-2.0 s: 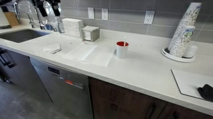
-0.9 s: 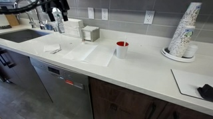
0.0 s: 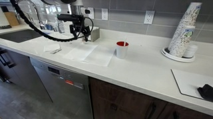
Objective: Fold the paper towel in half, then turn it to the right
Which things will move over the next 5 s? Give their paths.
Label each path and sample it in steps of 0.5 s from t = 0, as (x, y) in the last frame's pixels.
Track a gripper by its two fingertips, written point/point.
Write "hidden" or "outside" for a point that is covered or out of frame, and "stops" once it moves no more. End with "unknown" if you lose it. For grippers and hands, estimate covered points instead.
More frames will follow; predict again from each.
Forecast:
gripper: (86, 41)/(77, 39) (89, 44)/(80, 42) (91, 45)/(81, 44) (95, 49)/(87, 47) (96, 50)/(90, 49) (96, 51)/(92, 50) (94, 49)/(94, 49) (95, 47)/(93, 47) (97, 50)/(90, 49) (98, 52)/(90, 51) (96, 51)/(93, 50)

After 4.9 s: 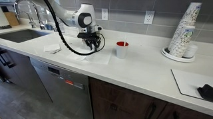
white paper towel: (92, 54) (92, 54) (91, 51) (79, 46) (72, 48) (80, 50) (88, 51) (90, 52) stops
gripper: (96, 51)/(92, 50) (95, 49)/(94, 49) (91, 39)/(91, 39) (79, 30)/(79, 30) (73, 30)/(72, 30) (85, 41)/(85, 41) (96, 44)/(96, 44) (102, 47)/(100, 46) (103, 44)/(96, 43) (98, 44)/(92, 42) (95, 45)/(94, 44)

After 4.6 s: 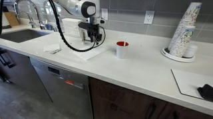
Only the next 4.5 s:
white paper towel: (91, 52) (91, 52) (91, 52) (90, 52) (87, 54) (88, 53) (93, 52) stops
gripper: (97, 44)/(92, 42) (95, 45)/(94, 45) (95, 47)/(94, 47) (96, 48)/(96, 48) (94, 49)/(94, 49) (95, 51)/(95, 51) (99, 51)/(99, 51) (100, 51)/(100, 51) (101, 53)/(101, 51) (104, 45)/(103, 40)

